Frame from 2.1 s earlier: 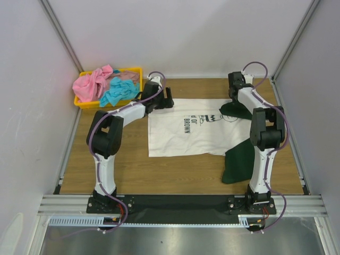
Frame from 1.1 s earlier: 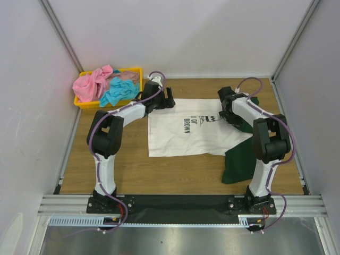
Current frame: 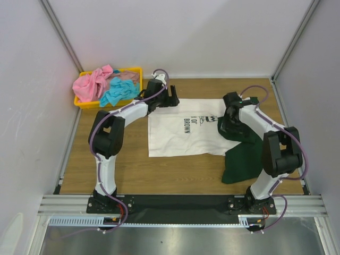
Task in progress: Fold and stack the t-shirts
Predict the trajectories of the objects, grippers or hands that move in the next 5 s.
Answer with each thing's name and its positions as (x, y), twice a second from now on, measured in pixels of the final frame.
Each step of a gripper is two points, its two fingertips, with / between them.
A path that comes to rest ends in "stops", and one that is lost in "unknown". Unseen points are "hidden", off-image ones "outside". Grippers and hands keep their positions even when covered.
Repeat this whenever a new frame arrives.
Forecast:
robot's left gripper: (166, 103)/(179, 102) (199, 107)/(211, 110) (224, 118)/(234, 126) (225, 123)/(235, 130) (226, 134)/(233, 140) (221, 142)/(227, 148) (216, 132)/(224, 138) (176, 102)/(188, 103) (160, 106)/(172, 106) stops
robot's right gripper: (229, 132)/(245, 136) (250, 128)/(262, 139) (254, 130)/(262, 141) (255, 129)/(262, 139) (256, 129)/(263, 138) (254, 134)/(260, 142) (256, 125)/(264, 134) (257, 95)/(266, 101) (242, 97)/(250, 97) (252, 100)/(261, 100) (251, 101)/(259, 101)

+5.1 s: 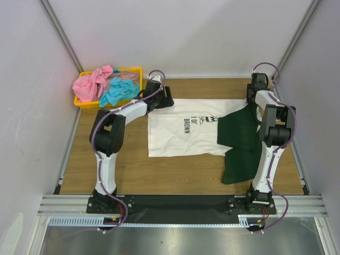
robot's left gripper: (163, 105)/(174, 103) (180, 104)/(189, 102) (181, 107)/(189, 104) (179, 109)/(187, 105) (179, 109)/(186, 105) (178, 109)/(186, 105) (177, 109)/(184, 104) (177, 109)/(184, 104) (177, 109)/(184, 104) (176, 109)/(184, 104) (172, 109)/(180, 105)
robot's right gripper: (252, 102)/(259, 102) (250, 101)/(257, 101) (253, 103)/(255, 103) (260, 103)/(260, 103) (257, 103)/(262, 104) (259, 103)/(259, 103) (259, 101)/(262, 102) (252, 98)/(261, 103) (258, 105)/(259, 105) (260, 104)/(264, 106) (245, 91)/(252, 94)

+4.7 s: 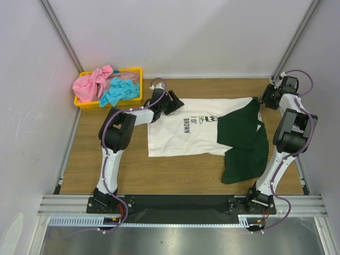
white and green t-shirt: (214, 133) (214, 133) (214, 133) (214, 133) (214, 133) (214, 133) (215, 127) (217, 123) stops
robot's left gripper: (175, 109)/(183, 104) (168, 111)/(177, 107) (158, 115)/(168, 111) (154, 111)/(164, 107) (162, 100)/(171, 96) (168, 105)/(176, 100) (169, 97)/(177, 91) (171, 90)/(178, 84) (166, 69)/(178, 65) (153, 105)/(167, 103) (147, 141)/(161, 135)
robot's right gripper: (258, 102)/(265, 105) (234, 91)/(241, 93) (240, 103)/(245, 106) (242, 106)/(246, 108) (234, 106)/(238, 109) (236, 104)/(239, 107) (240, 97)/(243, 99) (241, 89)/(245, 93) (245, 64)/(259, 72) (250, 114)/(263, 126) (258, 133)/(268, 148)

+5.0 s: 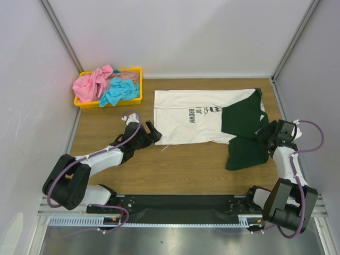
white and green t-shirt: (217, 122) (217, 122) (217, 122) (215, 122) (213, 122) (213, 122) (212, 122) stops
robot's left gripper: (147, 141)/(161, 135) (153, 142)/(163, 136) (157, 140)/(159, 139) (151, 139)/(151, 139) (149, 137)/(149, 137) (148, 137)/(148, 137) (147, 135)/(147, 135) (147, 135)/(147, 135) (147, 136)/(147, 136) (147, 135)/(147, 135) (145, 129)/(145, 129)
robot's right gripper: (258, 134)/(269, 149) (260, 140)/(270, 156) (256, 145)/(266, 160) (254, 140)/(264, 155) (257, 144)/(268, 159) (251, 145)/(262, 159) (254, 154)/(254, 155) (253, 153)/(255, 155) (248, 151)/(255, 160) (251, 154)/(251, 154) (256, 142)/(256, 142)

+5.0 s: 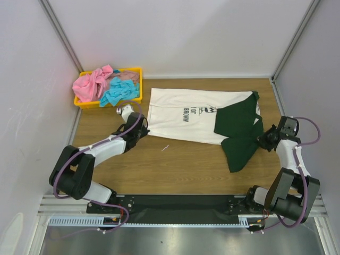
white and green t-shirt: (210, 120) (210, 116) (210, 112) (209, 110) (209, 108) (208, 107) stops
robot's left gripper: (145, 128)/(145, 128) (144, 120)/(144, 120) (146, 110)/(146, 110) (147, 104)/(147, 104) (148, 101)/(148, 101) (148, 98)/(148, 98) (147, 95)/(150, 93) (146, 91)/(158, 87) (148, 98)/(158, 96) (150, 100)/(156, 99) (151, 100)/(155, 98)
robot's right gripper: (256, 141)/(256, 141) (259, 126)/(259, 126) (260, 116)/(260, 116) (256, 108)/(256, 108) (255, 106)/(255, 106) (253, 105)/(253, 105) (252, 100)/(253, 101) (249, 88)/(258, 96) (247, 103)/(256, 112) stops

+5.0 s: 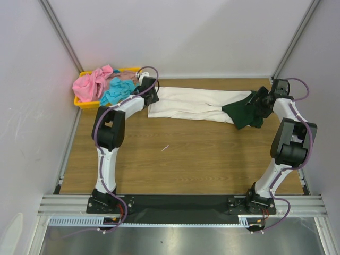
white and green t-shirt: (208, 106) (208, 106) (206, 105) (205, 105) (203, 105) (201, 104) stops
robot's left gripper: (151, 100)/(155, 98) (153, 101)/(153, 101) (151, 98)/(151, 98) (148, 98)/(148, 98) (147, 98)/(147, 98) (145, 97)/(145, 97) (144, 97)/(144, 97) (145, 97)/(145, 97) (145, 97)/(145, 97) (144, 96)/(144, 96) (148, 90)/(161, 88)
robot's right gripper: (247, 105)/(257, 113) (248, 105)/(257, 113) (248, 105)/(257, 113) (244, 111)/(252, 119) (239, 117)/(244, 123) (239, 119)/(239, 119) (240, 103)/(240, 103) (234, 96)/(234, 96) (235, 85)/(235, 85) (229, 84)/(242, 91) (231, 103)/(243, 112)

